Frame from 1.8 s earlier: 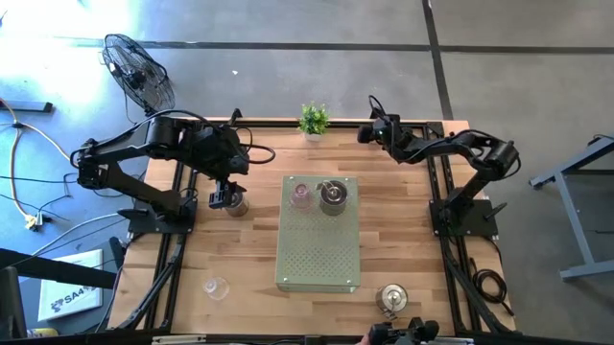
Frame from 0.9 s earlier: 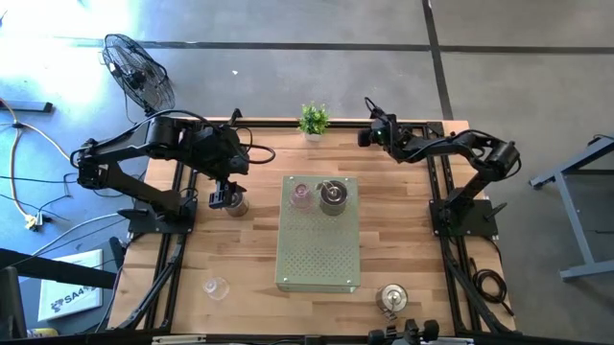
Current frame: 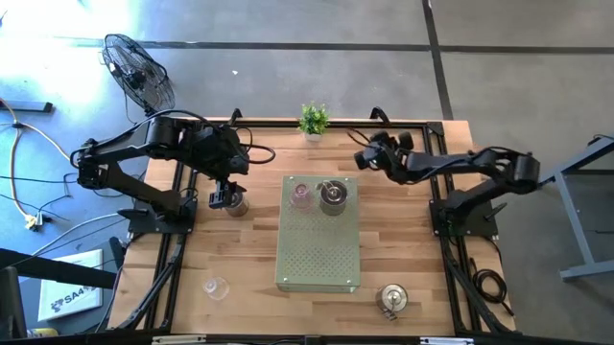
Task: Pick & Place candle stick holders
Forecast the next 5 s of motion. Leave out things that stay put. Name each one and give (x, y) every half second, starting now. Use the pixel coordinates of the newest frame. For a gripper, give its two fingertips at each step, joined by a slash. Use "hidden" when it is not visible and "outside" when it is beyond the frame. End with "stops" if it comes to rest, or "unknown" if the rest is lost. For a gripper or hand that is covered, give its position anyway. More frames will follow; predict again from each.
pink glass candle holder: hidden (384, 143) (385, 143) (388, 145) (383, 154) (379, 169) (374, 179) (373, 180) (372, 182) (363, 191) (339, 208)
robot's left gripper: (247, 174)/(246, 190) (248, 174)/(247, 190) (268, 169)/(267, 185) (275, 179)/(273, 196) (268, 199)/(266, 217) (276, 216)/(274, 234) (276, 221)/(274, 239) (275, 212)/(275, 230) (272, 197)/(275, 227) (272, 194)/(276, 225) (279, 205)/(281, 237)
robot's right gripper: (372, 140)/(379, 137) (376, 141)/(383, 138) (377, 141)/(384, 137) (387, 140)/(394, 136) (382, 155)/(388, 149) (381, 174)/(386, 166) (378, 185)/(382, 176) (376, 186)/(380, 177) (376, 186)/(380, 177) (369, 198)/(372, 188) (341, 221)/(343, 211)

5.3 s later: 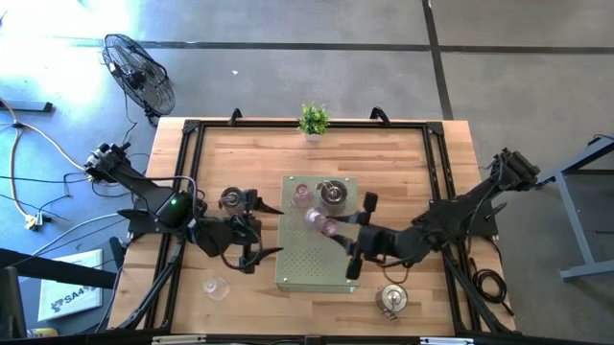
pink glass candle holder: (320, 221) (310, 222) (304, 222) (304, 223) (304, 224) (302, 225) (300, 227) (288, 218) (262, 213) (249, 222) (248, 237)
robot's left gripper: (285, 214)/(284, 247) (294, 215)/(293, 249) (313, 202)/(313, 234) (319, 206)/(318, 237) (322, 210)/(320, 234) (320, 209)/(319, 233) (319, 212)/(317, 236) (303, 204)/(303, 228) (276, 196)/(281, 219) (248, 206)/(254, 228) (262, 227)/(261, 250)
robot's right gripper: (323, 229)/(325, 218) (310, 230)/(311, 219) (310, 228)/(312, 218) (311, 228)/(312, 217) (311, 228)/(312, 217) (310, 234)/(312, 217) (312, 248)/(314, 223) (332, 239)/(342, 216) (355, 230)/(371, 211) stops

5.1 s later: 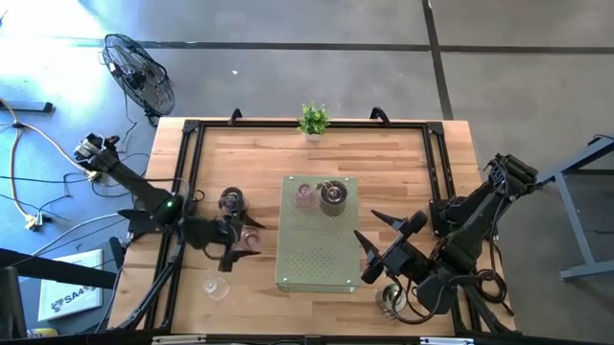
pink glass candle holder: (248, 240) (263, 228) (281, 228) (295, 233) stops
robot's left gripper: (266, 230)/(262, 253) (283, 223)/(274, 245) (302, 225)/(294, 245) (313, 230)/(307, 250) (315, 226)/(309, 248) (316, 226)/(309, 249) (316, 223)/(309, 247) (308, 212)/(299, 239) (295, 213)/(283, 241) (298, 203)/(290, 232) (293, 196)/(292, 229)

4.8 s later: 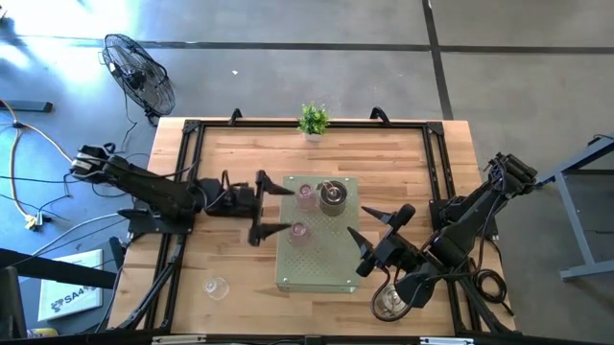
robot's left gripper: (296, 194)/(293, 225) (293, 199)/(292, 232) (293, 198)/(292, 231) (293, 197)/(292, 231) (292, 198)/(291, 231) (225, 158)/(239, 191) (210, 182)/(207, 215) (203, 187)/(205, 216) (208, 169)/(214, 196) (213, 155)/(223, 178) (227, 170)/(233, 190)
robot's right gripper: (349, 227)/(362, 208) (349, 227)/(362, 208) (349, 227)/(362, 208) (347, 231)/(359, 211) (334, 239)/(339, 217) (339, 225)/(348, 205) stops

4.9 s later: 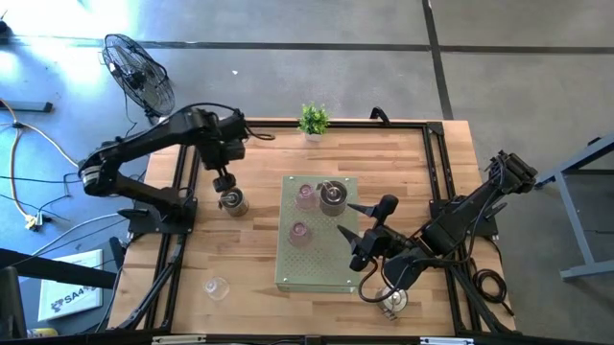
robot's left gripper: (223, 167)/(230, 188) (226, 176)/(232, 195) (228, 179)/(233, 197) (230, 182)/(236, 200) (232, 185)/(235, 205) (232, 186)/(235, 208) (233, 187)/(237, 208) (234, 190)/(236, 213) (236, 191)/(237, 214) (233, 196)/(234, 219) (239, 196)/(240, 219)

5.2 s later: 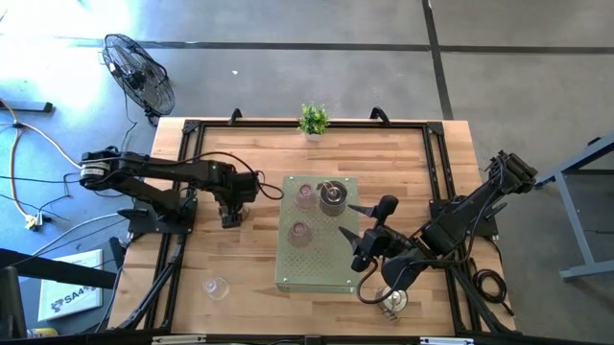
robot's right gripper: (340, 227)/(348, 207) (340, 227)/(348, 207) (340, 227)/(348, 207) (340, 227)/(348, 207) (340, 227)/(348, 207) (340, 227)/(348, 207) (340, 228)/(348, 208) (340, 227)/(348, 207) (338, 248)/(340, 226) (336, 250)/(337, 228) (334, 252)/(335, 230)

